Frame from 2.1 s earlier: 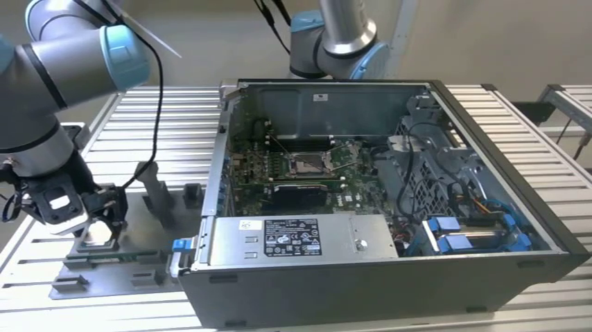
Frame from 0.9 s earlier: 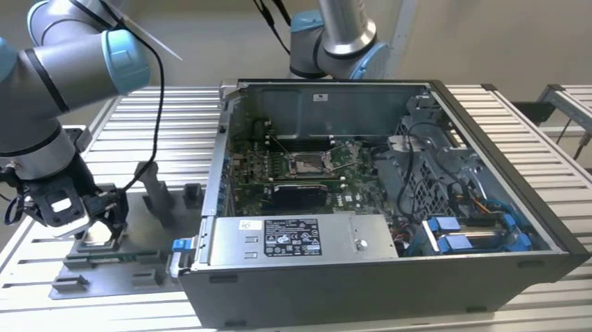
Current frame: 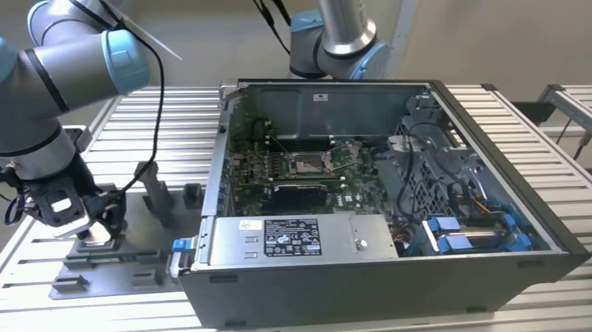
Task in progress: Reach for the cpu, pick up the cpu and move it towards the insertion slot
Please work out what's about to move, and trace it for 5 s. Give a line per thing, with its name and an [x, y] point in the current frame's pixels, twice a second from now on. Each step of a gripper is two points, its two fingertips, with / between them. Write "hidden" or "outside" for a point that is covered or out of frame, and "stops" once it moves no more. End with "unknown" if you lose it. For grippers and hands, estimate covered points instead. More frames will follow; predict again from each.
square silver CPU: [97, 234] [94, 230] [91, 226] [88, 222] [85, 219] [82, 215] [79, 210] [76, 206] [73, 202] [69, 198] [65, 194]
black two-finger gripper: [81, 235]/[114, 234] [79, 231]/[111, 231] [76, 228]/[108, 227] [73, 224]/[105, 223] [70, 220]/[103, 219] [67, 217]/[100, 216] [64, 213]/[98, 212] [62, 209]/[96, 208] [58, 205]/[93, 204] [54, 200]/[89, 199] [50, 196]/[86, 195]

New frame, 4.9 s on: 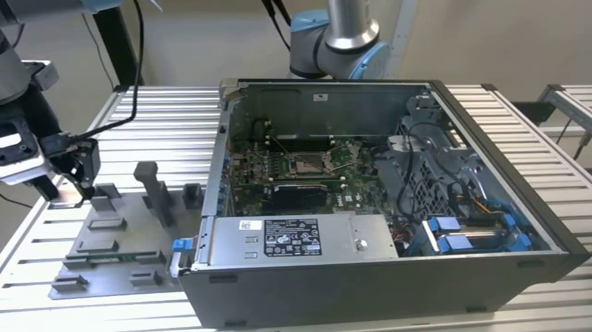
square silver CPU: [66, 195] [61, 189] [57, 184] [53, 179] [48, 174] [43, 168] [37, 160] [31, 152] [25, 146] [21, 140] [19, 134]
black two-finger gripper: [51, 197]/[87, 196] [46, 192]/[83, 190] [41, 186]/[79, 185] [36, 181]/[76, 179] [32, 176]/[72, 174] [26, 169]/[68, 167] [20, 161]/[62, 159] [14, 153]/[58, 152] [9, 147]/[53, 145] [5, 141]/[50, 140] [4, 136]/[47, 135]

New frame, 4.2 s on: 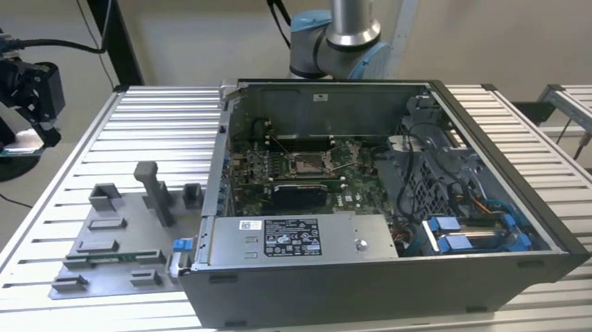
square silver CPU: [23, 143] [20, 138] [17, 132] [15, 127] [15, 124] [22, 124] [41, 124] [62, 123] [83, 123] [104, 123] [123, 121]
black two-finger gripper: [6, 144]/[52, 143] [5, 139]/[49, 138] [3, 134]/[46, 133] [1, 129]/[43, 128] [0, 125]/[42, 124] [4, 124]/[49, 124] [23, 124]/[69, 124] [43, 124]/[89, 124] [64, 124]/[108, 124] [84, 124]/[128, 124] [104, 124]/[147, 123]

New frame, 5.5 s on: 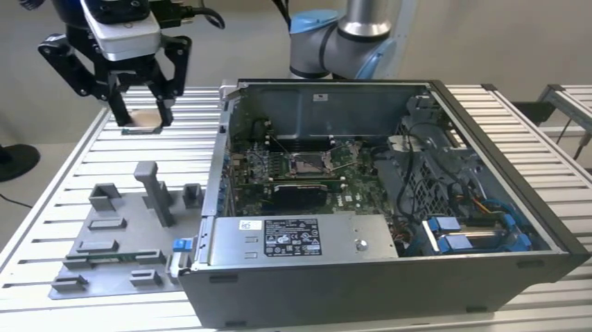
square silver CPU: [143, 121] [163, 120] [182, 120] [202, 119] [221, 119] [239, 118] [257, 117] [271, 117] [284, 117] [297, 116] [310, 116]
black two-finger gripper: [124, 123]/[166, 123] [143, 123]/[185, 123] [162, 122]/[204, 122] [181, 122]/[223, 122] [200, 121]/[241, 122] [219, 121]/[260, 122] [236, 121]/[277, 121] [251, 121]/[292, 121] [264, 120]/[304, 120] [277, 120]/[317, 120] [290, 120]/[329, 120]

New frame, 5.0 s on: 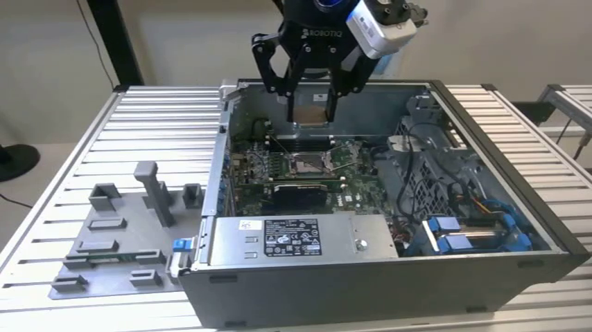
square silver CPU: [310, 116] [312, 115] [315, 114] [317, 113] [320, 112] [320, 107] [319, 101] [320, 95] [320, 90] [321, 85] [322, 80]
black two-finger gripper: [290, 120]/[329, 120] [293, 119]/[332, 119] [295, 118]/[334, 118] [298, 117]/[337, 117] [300, 115]/[339, 116] [301, 110]/[339, 111] [302, 104]/[338, 105] [302, 98]/[338, 99] [303, 93]/[338, 94] [304, 88]/[339, 89] [306, 83]/[339, 84]

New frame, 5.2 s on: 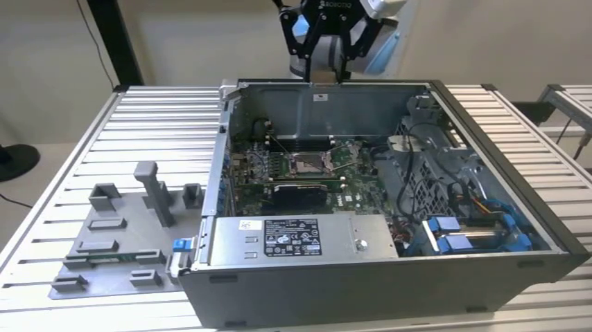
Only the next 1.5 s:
black two-finger gripper: [307, 81]/[339, 82] [307, 77]/[339, 77] [307, 73]/[339, 74] [307, 69]/[339, 70]

